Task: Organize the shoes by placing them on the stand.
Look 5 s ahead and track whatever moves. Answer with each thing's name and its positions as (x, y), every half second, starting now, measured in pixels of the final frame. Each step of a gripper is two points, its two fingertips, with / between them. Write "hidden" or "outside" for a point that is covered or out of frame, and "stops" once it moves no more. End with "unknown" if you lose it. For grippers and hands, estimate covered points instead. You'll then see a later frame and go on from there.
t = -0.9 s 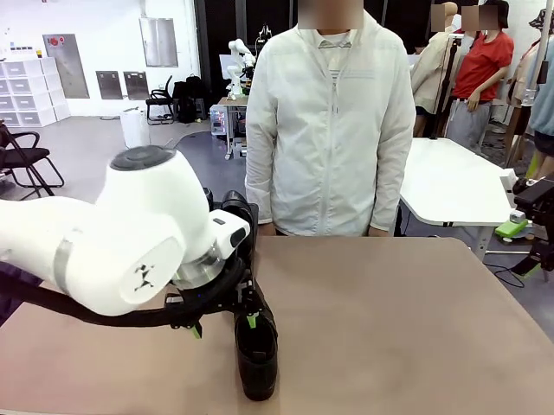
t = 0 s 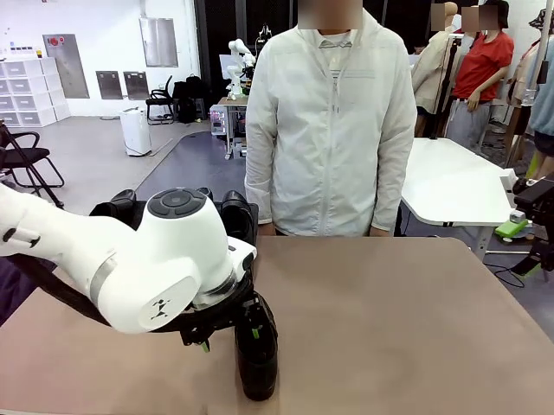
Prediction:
black leather shoe: (256, 342) (256, 342) (258, 339) (264, 334) (205, 271) (154, 259) (155, 254) (138, 225) (137, 211) (143, 208) (141, 205)
robot's left gripper: (256, 334)/(211, 345) (247, 337)/(220, 343) (242, 341)/(238, 342) (250, 324)/(248, 324) (183, 257)/(181, 257) (116, 246)/(114, 246) (135, 249)/(134, 248) (112, 220)/(111, 220) (126, 204)/(126, 204) stops

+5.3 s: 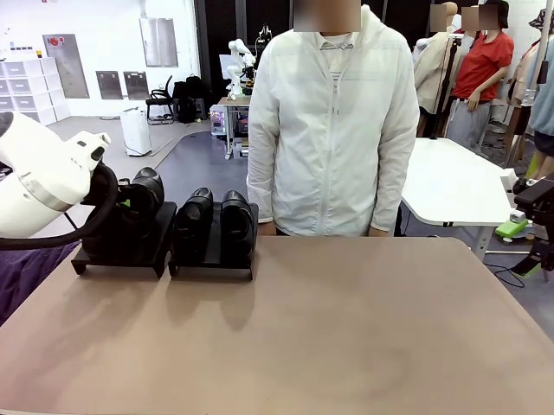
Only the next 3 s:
black leather shoe: (140, 204) (141, 215) stops
robot's left gripper: (127, 204)/(125, 205) (131, 212)/(126, 213) (137, 204)/(117, 208) (132, 198)/(99, 203) (91, 163)/(51, 169) (62, 234)/(22, 244) (22, 237)/(0, 269)

